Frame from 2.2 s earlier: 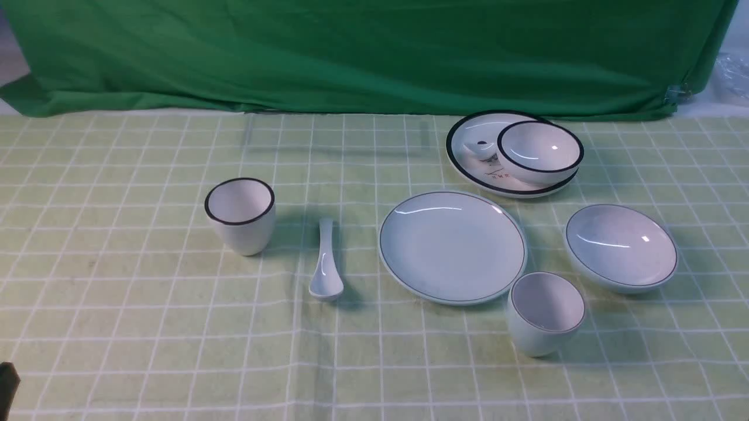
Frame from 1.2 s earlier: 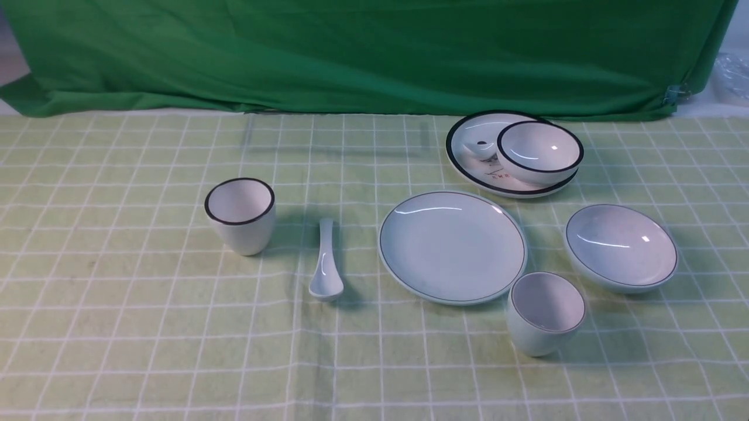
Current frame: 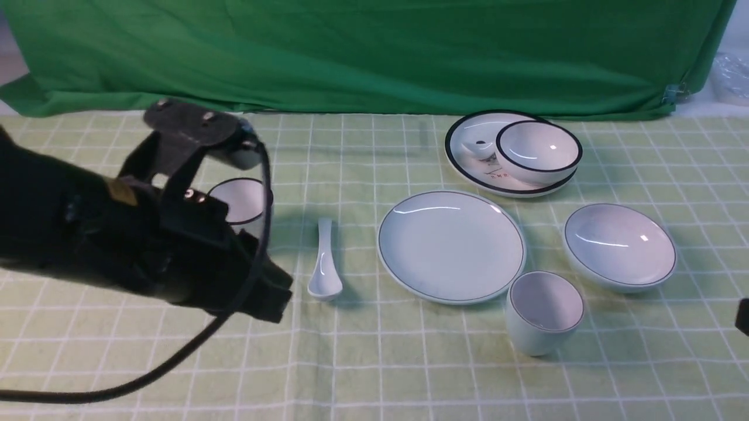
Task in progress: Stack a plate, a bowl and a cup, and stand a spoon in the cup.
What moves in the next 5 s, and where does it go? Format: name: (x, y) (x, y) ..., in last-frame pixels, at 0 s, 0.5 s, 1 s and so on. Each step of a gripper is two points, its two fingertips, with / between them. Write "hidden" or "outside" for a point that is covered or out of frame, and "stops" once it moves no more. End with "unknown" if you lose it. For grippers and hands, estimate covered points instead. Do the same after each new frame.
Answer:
pale blue bowl: (621, 248) (621, 248) (626, 233) (631, 218) (475, 188) (455, 233) stops
pale blue cup: (547, 313) (547, 313) (547, 313) (547, 313) (547, 313) (547, 313) (547, 313) (545, 314) (522, 266) (479, 206) (458, 225)
robot's left gripper: (280, 282)/(282, 283) (309, 251)/(311, 253) (279, 235)/(281, 237) (279, 238)/(281, 240) (277, 237)/(279, 239) (277, 237)/(279, 239) (268, 233)/(270, 235) stops
robot's right gripper: outside (629, 275)/(658, 260) (584, 287)/(609, 270) (583, 230)/(589, 226) (421, 249)/(426, 244) (425, 266)/(440, 249) (488, 285)/(516, 253) (503, 331)/(533, 303) (500, 270)/(506, 265) (439, 239)/(445, 234) (424, 250)/(447, 230)

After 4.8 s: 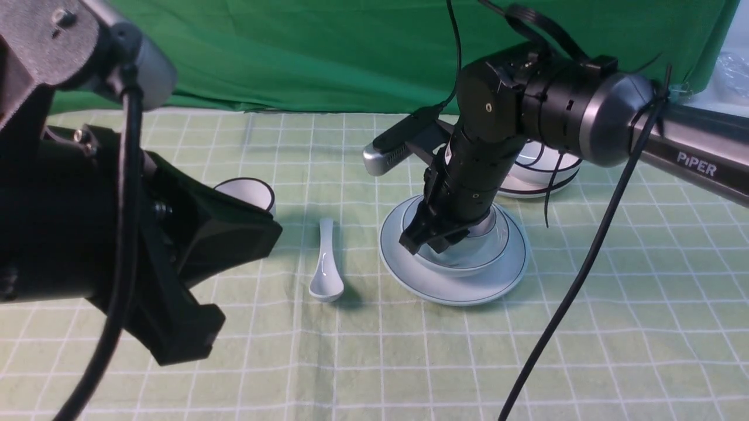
white ceramic spoon: (326, 261) (326, 261) (326, 261) (327, 261) (332, 249) (353, 193) (449, 153) (472, 158) (480, 187) (479, 194) (479, 194)
robot's left gripper: (264, 231)/(266, 233) (291, 249)/(293, 251) (346, 237)/(349, 238) (315, 227)/(342, 234) (332, 235)/(344, 238) (362, 153)/(372, 157) (474, 82)/(486, 88) (493, 109)/(503, 113) (488, 143)/(504, 152) (434, 104)/(466, 122) (205, 210)/(206, 211)
robot's right gripper: (432, 244)/(440, 237) (456, 207)/(484, 183) (656, 251)/(664, 245) outside outside outside outside outside outside outside outside

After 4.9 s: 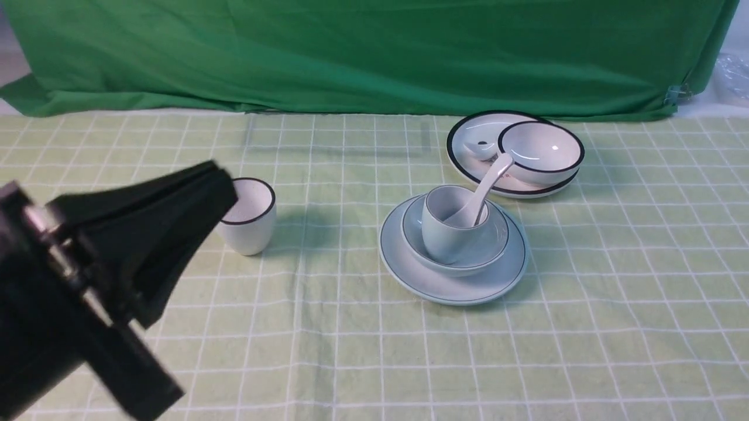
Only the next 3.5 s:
robot's left gripper: (225, 180)/(226, 181) (217, 287)/(218, 288) (220, 304)/(221, 305) (220, 304)/(221, 305) (220, 304)/(221, 305) (7, 285)/(9, 285) (0, 367)/(2, 367) (0, 367)/(2, 367)

